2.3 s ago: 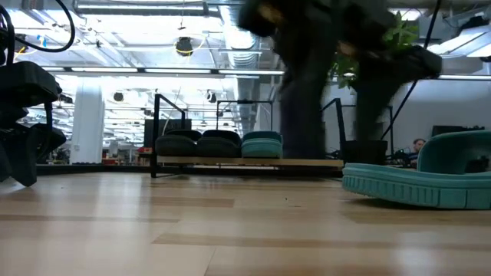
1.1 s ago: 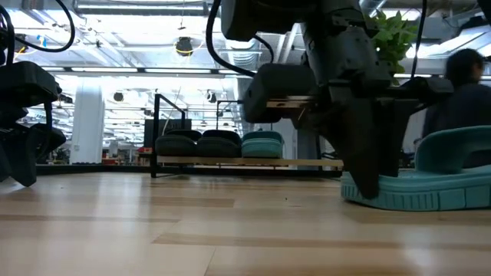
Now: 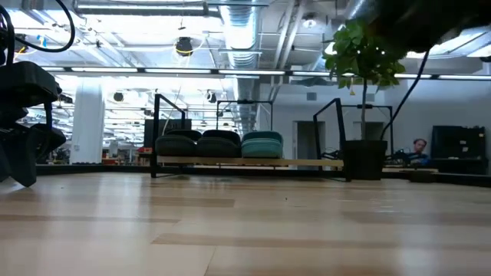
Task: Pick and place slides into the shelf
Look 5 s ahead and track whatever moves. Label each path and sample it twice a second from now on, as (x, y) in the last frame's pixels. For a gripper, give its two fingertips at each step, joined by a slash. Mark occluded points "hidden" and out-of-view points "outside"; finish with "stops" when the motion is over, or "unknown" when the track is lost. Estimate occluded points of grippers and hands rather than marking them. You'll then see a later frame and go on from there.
teal slide sandal: hidden hidden (449, 96) (387, 70) (326, 50) (277, 50) (263, 51) (270, 76) (296, 77) (320, 96) (318, 99)
robot's right gripper: outside outside outside outside outside outside (270, 15)/(270, 15) (272, 57)/(272, 57) (296, 53)/(296, 53) (333, 70)/(333, 70) (329, 77)/(329, 77)

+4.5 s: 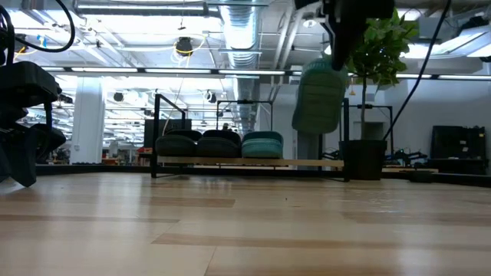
teal slide sandal: (320, 96) (318, 99) (316, 117) (314, 136) (311, 140) (309, 144) stops
robot's right gripper: (333, 70)/(333, 70) (329, 77)/(329, 77) (317, 85)/(317, 85) (325, 119)/(325, 119) (324, 136)/(324, 136) (319, 138)/(319, 138) (324, 144)/(320, 139) (313, 94)/(309, 92) outside outside outside

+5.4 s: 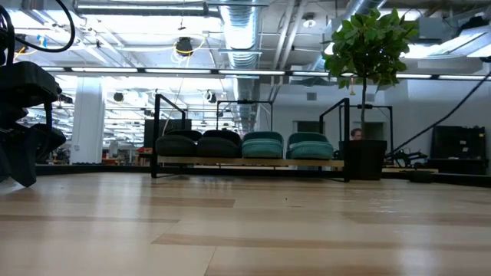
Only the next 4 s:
robot's right gripper: outside outside outside outside/(450, 23) outside/(454, 54) stops

